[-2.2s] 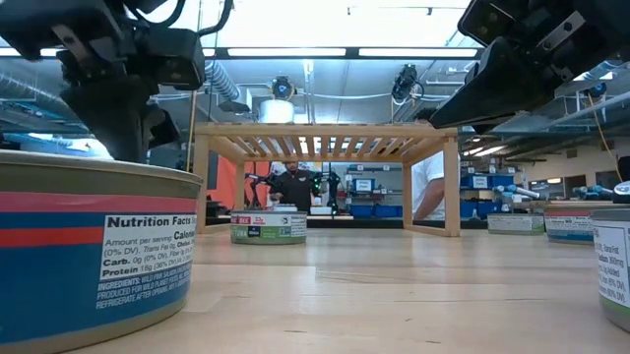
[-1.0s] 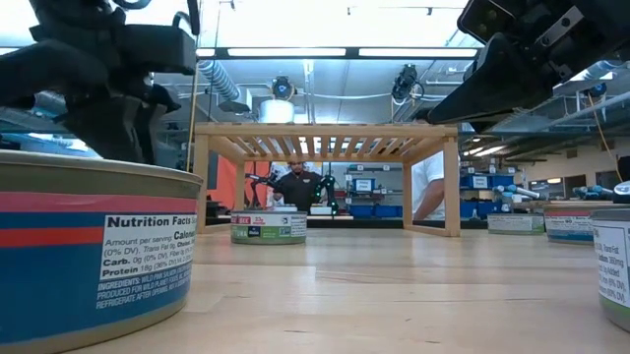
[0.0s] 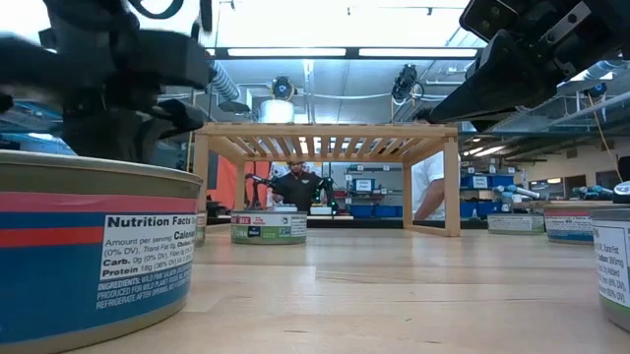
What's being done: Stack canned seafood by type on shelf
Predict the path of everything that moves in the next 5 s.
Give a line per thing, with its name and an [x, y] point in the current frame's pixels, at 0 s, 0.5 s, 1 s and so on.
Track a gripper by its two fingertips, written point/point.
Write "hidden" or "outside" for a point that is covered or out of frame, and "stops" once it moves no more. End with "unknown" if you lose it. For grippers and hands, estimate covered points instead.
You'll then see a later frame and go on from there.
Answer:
green-label tuna can: [164, 229] [172, 231] [179, 233] [197, 235] [255, 237] [313, 239] [332, 231] [325, 217] [317, 203] [299, 200] [281, 198]
robot's left gripper: [133, 210]/[132, 210] [144, 199]/[144, 199] [142, 195]/[141, 195] [139, 225]/[138, 225] [204, 230]/[204, 230] [281, 209]/[281, 209] [310, 217]/[310, 217] [313, 227]/[313, 227] [309, 233]/[309, 233] [310, 227]/[310, 227] [304, 235]/[304, 235]
robot's right gripper: [435, 118]/[434, 119] [435, 118]/[434, 119] [439, 116]/[439, 116] [457, 111]/[457, 111] [404, 156]/[403, 157] [411, 204]/[410, 204] [392, 228]/[391, 228] [372, 229]/[371, 229] [353, 175]/[353, 175] [345, 155]/[345, 156] [348, 158]/[348, 159]

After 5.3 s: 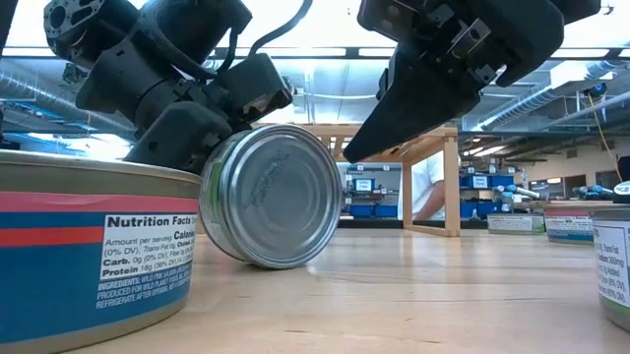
green-label tuna can: [271, 197] [272, 197] [263, 196] [263, 196] [265, 197] [264, 197] [263, 197] [258, 197] [271, 198] [288, 199] [306, 199]
robot's left gripper: [304, 235]/[304, 235] [295, 204]/[295, 204] [284, 154]/[284, 154] [264, 130]/[262, 126] [252, 104]/[243, 83] [241, 99]/[228, 51] [248, 140]/[249, 111] [254, 151]/[258, 132] [216, 171]/[210, 171] [241, 147]/[241, 134] [268, 154]/[277, 145]
robot's right gripper: [349, 159]/[349, 160] [357, 168]/[357, 168] [370, 176]/[370, 176] [401, 180]/[400, 180] [411, 187]/[410, 187] [401, 192]/[400, 192] stops

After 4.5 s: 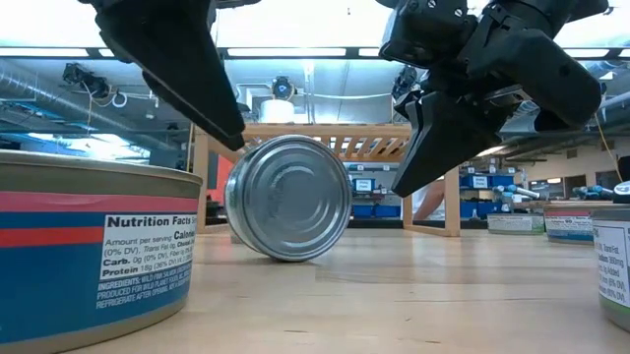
green-label tuna can: [288, 199] [306, 199] [321, 200] [307, 200] [284, 167] [266, 130] [256, 107] [251, 89] [257, 112] [258, 126] hidden
robot's left gripper: [241, 147]/[241, 134] [268, 154]/[277, 145] [288, 160]/[304, 152] [298, 162]/[315, 156] [290, 142]/[294, 141] [247, 72]/[246, 81] [247, 45]/[249, 51] [256, 69]/[257, 78] [258, 96]/[261, 103] [264, 116]/[264, 124] [259, 119]/[259, 127]
robot's right gripper: [400, 195]/[399, 194] [399, 194]/[399, 194] [401, 195]/[400, 195] [400, 195]/[399, 194] [401, 195]/[400, 195] [403, 196]/[402, 196] [406, 198]/[405, 198] [405, 198]/[405, 198] [406, 198]/[405, 198] [406, 198]/[405, 198] [413, 210]/[412, 210]

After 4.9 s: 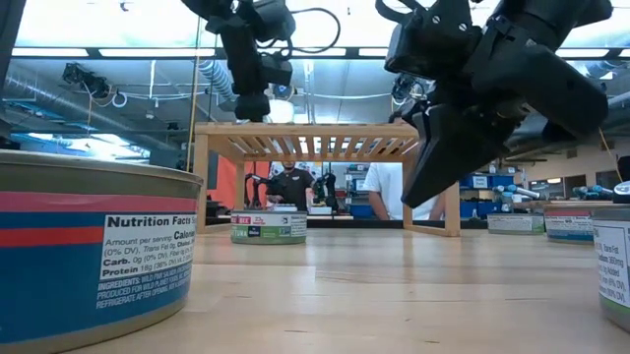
robot's left gripper: [260, 118]/[261, 127] [258, 116]/[258, 129] [259, 114]/[258, 127] [259, 116]/[259, 126] [268, 103]/[268, 104] [264, 118]/[264, 118] [257, 127]/[257, 127] [263, 135]/[263, 135] [262, 135]/[262, 135] [275, 98]/[275, 98] [316, 58]/[317, 58]

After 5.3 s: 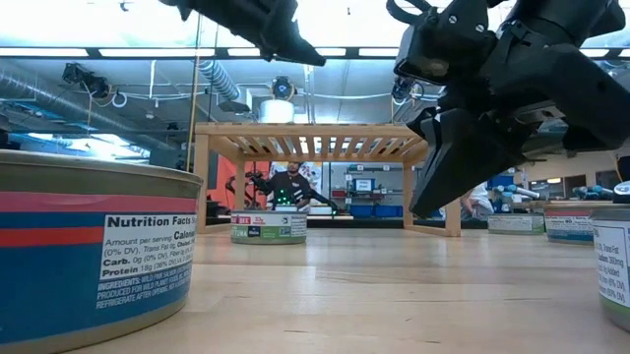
blue and pink salmon can: hidden hidden hidden hidden hidden hidden hidden hidden [608, 232] [536, 231] [517, 231]
robot's left gripper: [326, 61]/[326, 61] [317, 52]/[317, 52] [309, 42]/[309, 42] [307, 49]/[307, 49] [306, 55]/[306, 55] [306, 55]/[306, 55] [306, 56]/[306, 56] [306, 55]/[306, 55] [307, 53]/[307, 53] [307, 53]/[307, 53] [303, 69]/[302, 68]
robot's right gripper: [418, 215]/[417, 215] [533, 232]/[532, 232] outside outside outside outside outside outside [608, 223]/[607, 223] [475, 197]/[474, 197] [495, 155]/[494, 156]

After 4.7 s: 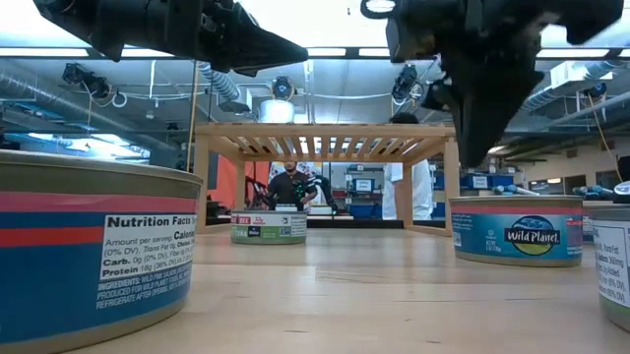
blue and pink salmon can: [517, 231] [517, 231] [509, 231] [495, 230] [457, 228] [442, 227] [442, 227] [442, 227] [442, 227] [442, 227] [435, 227]
robot's left gripper: [306, 54]/[306, 54] [303, 66]/[303, 66] [299, 78]/[299, 78] [297, 85]/[297, 85] stops
robot's right gripper: [475, 165]/[473, 166] [503, 172]/[502, 172] [518, 190]/[517, 190] [487, 209]/[486, 209] [428, 183]/[426, 184] [457, 171]/[449, 174] [447, 166]/[435, 169] [447, 186]/[435, 187] [445, 189]/[435, 188] [455, 209]/[446, 206] [458, 205]/[456, 205]

